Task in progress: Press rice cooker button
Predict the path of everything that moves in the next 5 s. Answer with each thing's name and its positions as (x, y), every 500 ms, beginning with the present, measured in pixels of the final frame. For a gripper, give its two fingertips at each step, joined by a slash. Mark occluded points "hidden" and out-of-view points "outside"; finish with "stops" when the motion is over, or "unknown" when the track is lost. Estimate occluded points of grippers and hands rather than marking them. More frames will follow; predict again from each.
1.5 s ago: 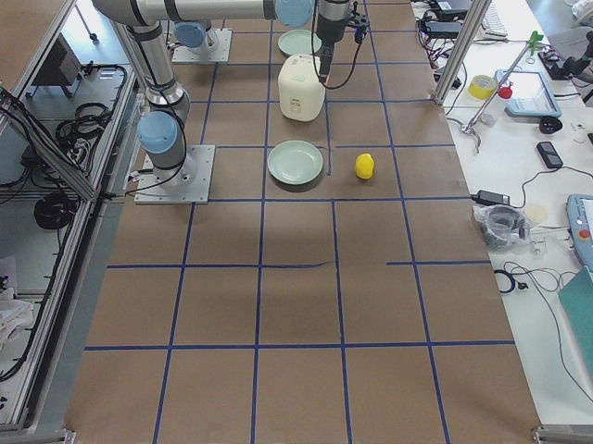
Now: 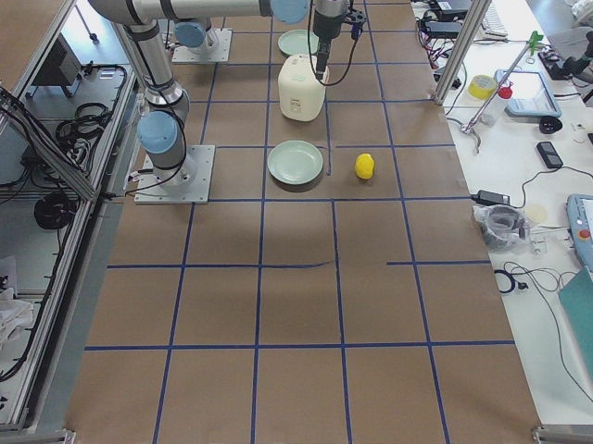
cream rice cooker lid: (302, 71) (302, 71) (302, 71) (302, 71) (302, 71) (302, 71) (302, 71) (303, 68) (304, 53) (306, 35) (306, 36)
black robot gripper: (319, 78)/(321, 77) (313, 77)/(315, 76) (307, 76)/(309, 75) (301, 75)/(303, 74) (298, 79)/(299, 78) (297, 79)/(299, 78) (297, 79)/(299, 78) (303, 73)/(305, 72) (313, 64)/(314, 64) (322, 65)/(324, 64) (325, 79)/(327, 78)

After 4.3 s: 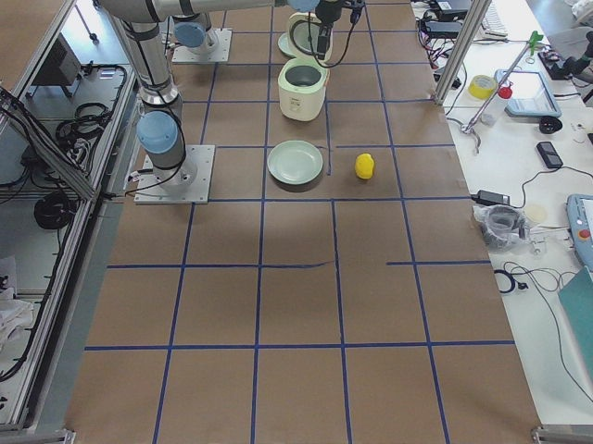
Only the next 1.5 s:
black robot gripper: (321, 59)/(322, 58) (324, 73)/(326, 73) (326, 83)/(328, 82) (326, 83)/(328, 82)

